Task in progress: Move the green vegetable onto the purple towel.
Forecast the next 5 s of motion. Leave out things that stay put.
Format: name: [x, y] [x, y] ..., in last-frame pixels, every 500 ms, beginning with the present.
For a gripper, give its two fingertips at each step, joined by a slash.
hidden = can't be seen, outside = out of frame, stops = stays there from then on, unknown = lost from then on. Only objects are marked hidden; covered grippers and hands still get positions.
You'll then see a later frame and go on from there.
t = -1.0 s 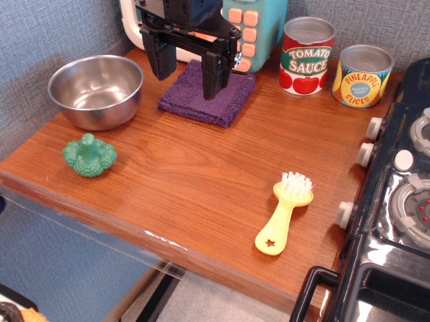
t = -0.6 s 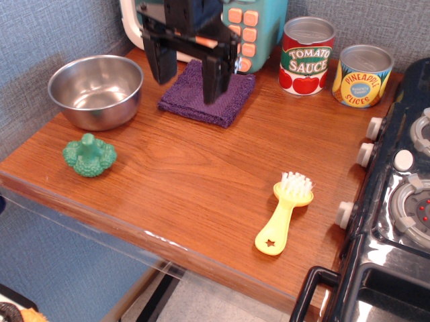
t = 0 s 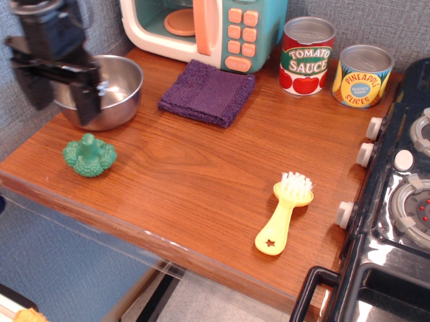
green toy broccoli: [89, 156] [89, 156] [89, 156] [87, 157] [94, 155] [142, 73] [184, 65] [191, 76] [196, 82] stops
black robot gripper: [42, 107]/[87, 121] [52, 125]/[93, 141] [59, 138]/[101, 154] [68, 147]/[88, 156] [77, 147]/[93, 154] [123, 64]/[140, 68] [169, 56]/[185, 59] [178, 68]/[194, 72] [181, 74]/[201, 80] [172, 61]/[209, 70] [146, 62]/[188, 77]

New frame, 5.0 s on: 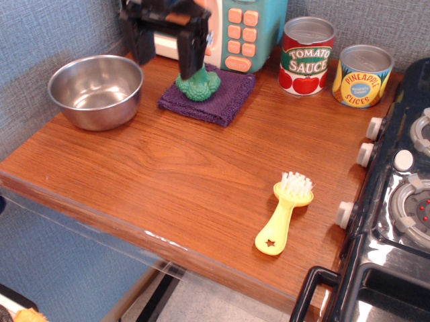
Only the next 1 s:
black robot gripper: [146, 62]/[188, 77] [129, 93]/[170, 111] [128, 93]/[169, 112]

